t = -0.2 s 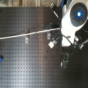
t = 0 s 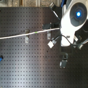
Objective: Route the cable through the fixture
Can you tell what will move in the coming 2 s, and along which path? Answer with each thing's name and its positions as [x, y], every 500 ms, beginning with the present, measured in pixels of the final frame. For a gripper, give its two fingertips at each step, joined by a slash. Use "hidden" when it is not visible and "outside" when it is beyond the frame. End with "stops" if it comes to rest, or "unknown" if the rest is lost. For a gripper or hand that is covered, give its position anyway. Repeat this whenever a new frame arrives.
white cable: [46, 31] [45, 32] [45, 32] [44, 31] [44, 30]
robot's right gripper: [61, 30]/[61, 29] [50, 32]/[50, 31] [48, 34]/[48, 33] [46, 32]/[46, 31] [45, 32]/[45, 31]

